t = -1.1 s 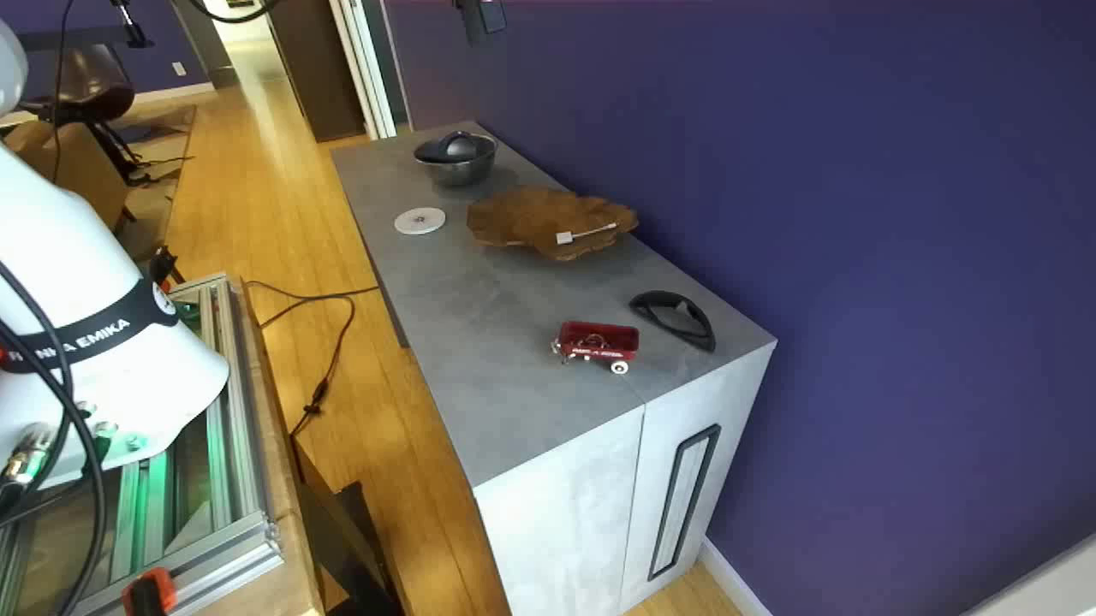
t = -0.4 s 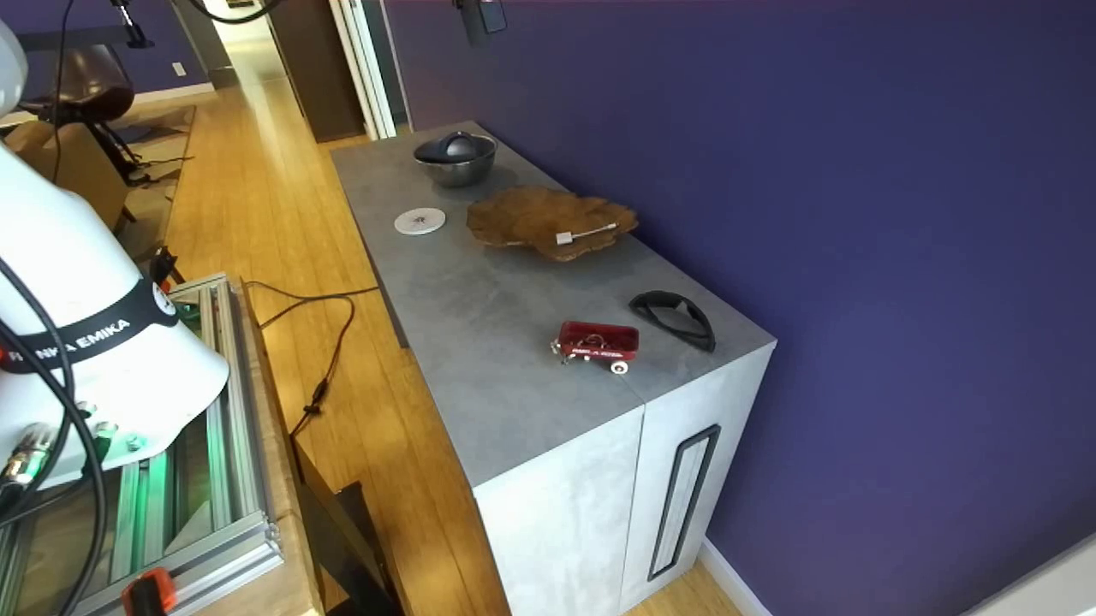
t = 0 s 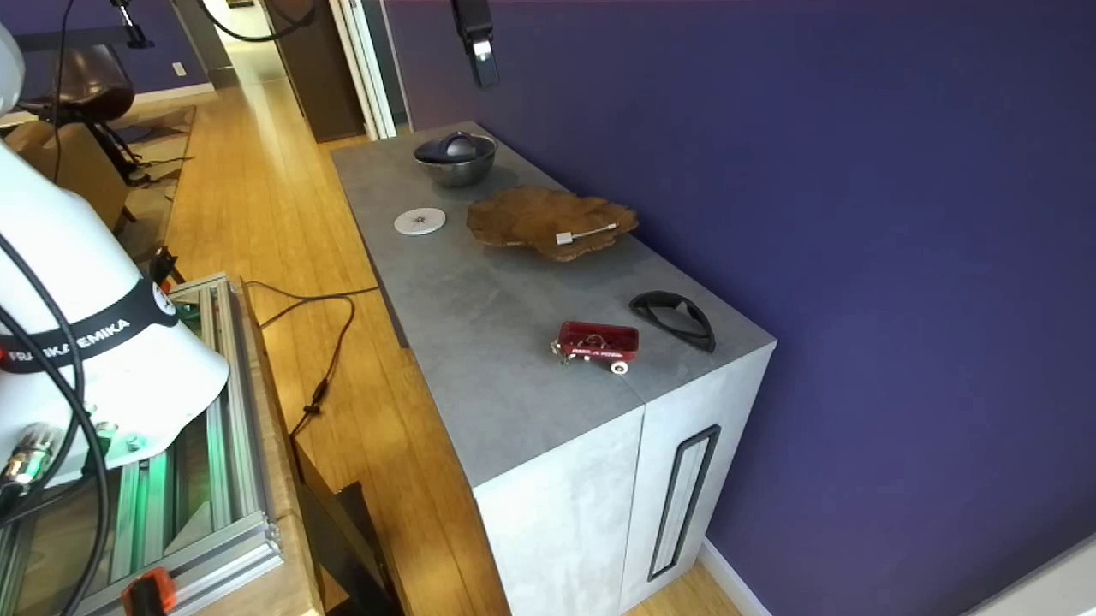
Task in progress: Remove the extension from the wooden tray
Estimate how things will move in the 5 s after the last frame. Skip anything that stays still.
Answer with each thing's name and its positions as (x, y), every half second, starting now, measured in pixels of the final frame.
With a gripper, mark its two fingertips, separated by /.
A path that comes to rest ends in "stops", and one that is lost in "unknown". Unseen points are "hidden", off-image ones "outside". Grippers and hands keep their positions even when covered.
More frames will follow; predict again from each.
white extension adapter cable: (582, 233) (582, 233) (582, 233) (582, 233) (582, 233) (582, 233) (582, 233) (582, 233) (584, 231) (581, 230) (558, 216)
gripper: (493, 85)/(489, 88) (486, 187)/(470, 172) (495, 197)/(482, 178) (551, 221)/(539, 193) (567, 226)/(552, 199) (576, 234)/(561, 211) (571, 235)/(564, 219) (585, 235)/(580, 224) (588, 236)/(585, 232) (588, 235)/(587, 234) (567, 212)/(566, 211)

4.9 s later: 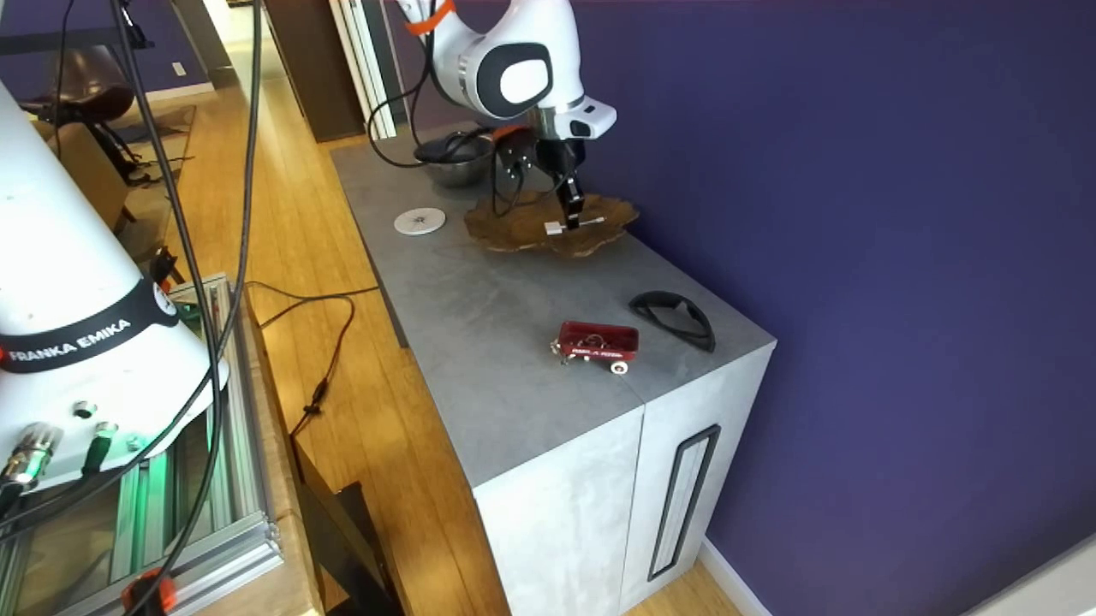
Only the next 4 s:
white extension adapter cable: (570, 224) (525, 192) (479, 160) (423, 147) (402, 148) (392, 155) (390, 177) (398, 195) (411, 204)
gripper: (573, 227)/(573, 226) (524, 172)/(523, 170) (477, 157)/(476, 155) (425, 153)/(423, 152) (386, 155)/(384, 153) (397, 153)/(395, 152) (384, 183)/(382, 182) (402, 199)/(400, 198) (416, 208)/(414, 208)

